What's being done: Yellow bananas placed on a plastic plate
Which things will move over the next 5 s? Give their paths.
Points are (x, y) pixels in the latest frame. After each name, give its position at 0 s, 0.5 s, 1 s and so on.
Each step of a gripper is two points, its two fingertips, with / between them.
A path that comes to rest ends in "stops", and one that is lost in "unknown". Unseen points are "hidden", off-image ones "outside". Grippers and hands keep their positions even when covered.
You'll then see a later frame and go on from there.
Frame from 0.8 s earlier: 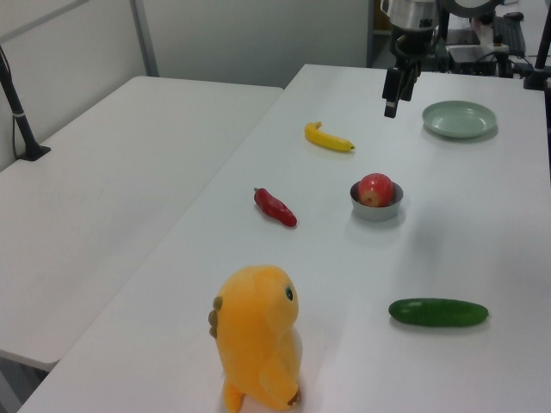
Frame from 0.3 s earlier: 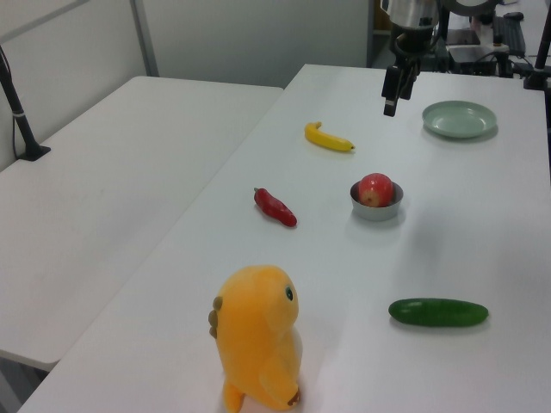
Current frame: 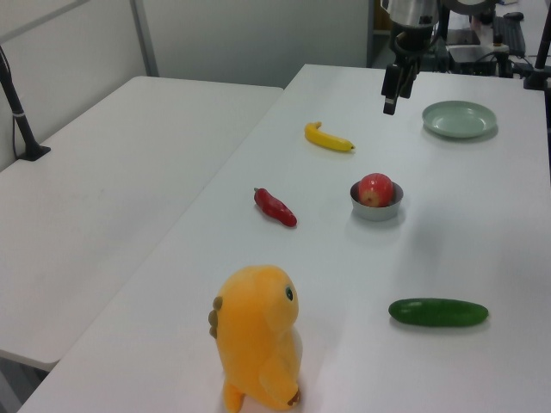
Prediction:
yellow banana: (328, 139) (328, 139) (328, 139) (328, 139) (328, 139) (328, 139) (328, 139) (328, 139) (329, 139) (331, 122) (351, 105)
gripper: (403, 97)/(388, 112) (401, 96)/(386, 112) (395, 91)/(379, 105) (384, 88)/(363, 99) (372, 92)/(348, 102) (352, 106)/(328, 114) (344, 124)/(320, 134) (339, 132)/(317, 142) (331, 138)/(324, 141) (329, 126)/(321, 130) (347, 101)/(339, 104)

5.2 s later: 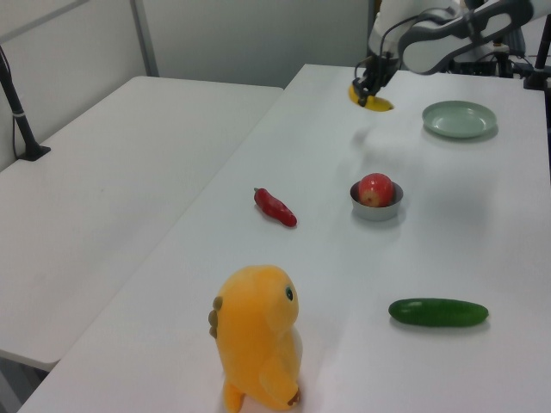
yellow banana: (369, 100) (404, 96) (428, 99) (447, 104) (452, 121) stops
gripper: (369, 100)/(361, 104) (404, 96)/(397, 100) (428, 100)/(421, 104) (448, 103)/(442, 108) (458, 100)/(443, 112) (457, 87)/(436, 103) (430, 59)/(408, 69) (402, 72)/(383, 83) (395, 85)/(378, 98) (395, 96)/(379, 110) (397, 104)/(382, 119)

